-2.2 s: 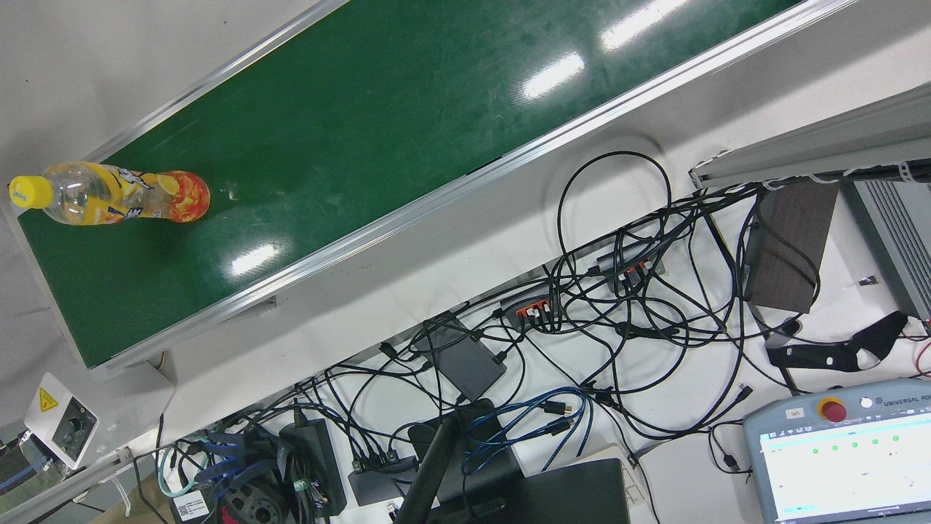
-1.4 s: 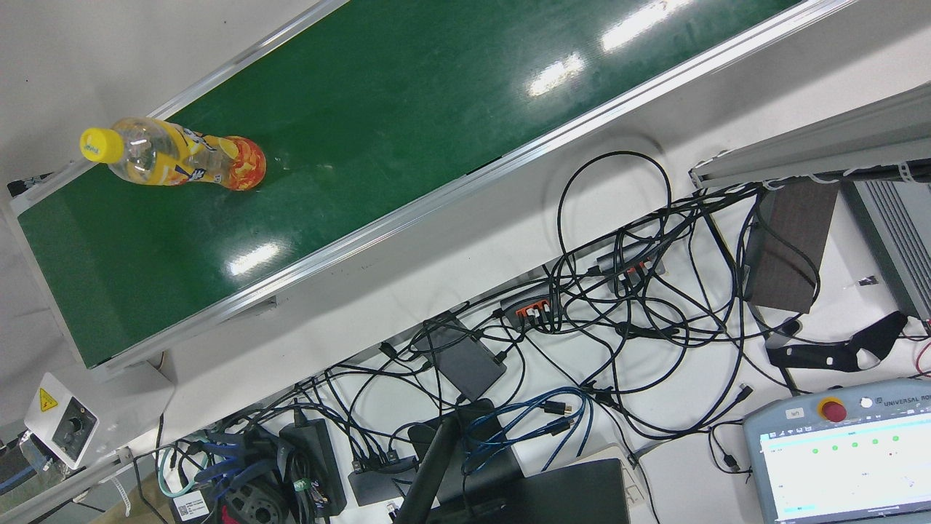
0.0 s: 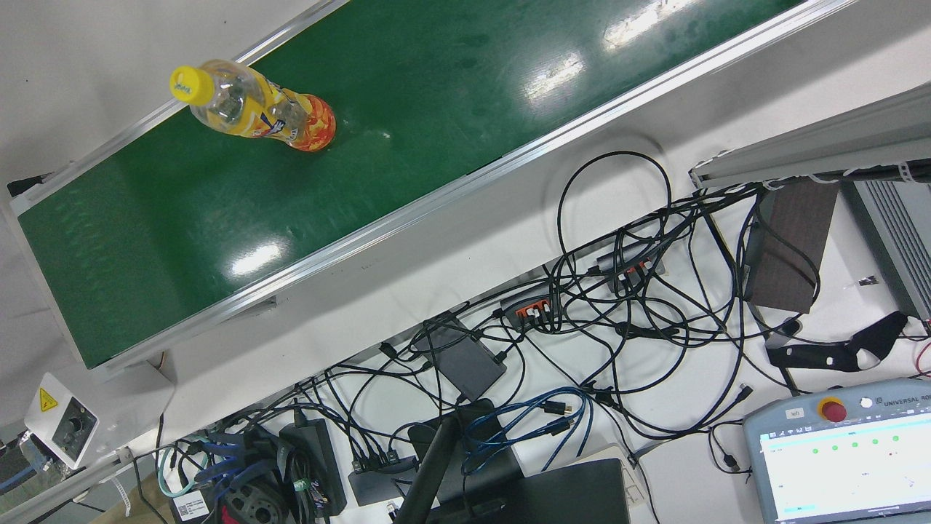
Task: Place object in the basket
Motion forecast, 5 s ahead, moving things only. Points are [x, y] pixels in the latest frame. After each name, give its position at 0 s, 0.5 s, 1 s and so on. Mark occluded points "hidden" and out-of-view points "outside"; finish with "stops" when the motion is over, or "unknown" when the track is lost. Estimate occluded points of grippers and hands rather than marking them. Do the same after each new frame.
plastic drink bottle with yellow cap: [256, 108] [303, 80] [348, 54] [386, 33] [425, 13] [468, 3] [511, 0] hidden hidden hidden hidden

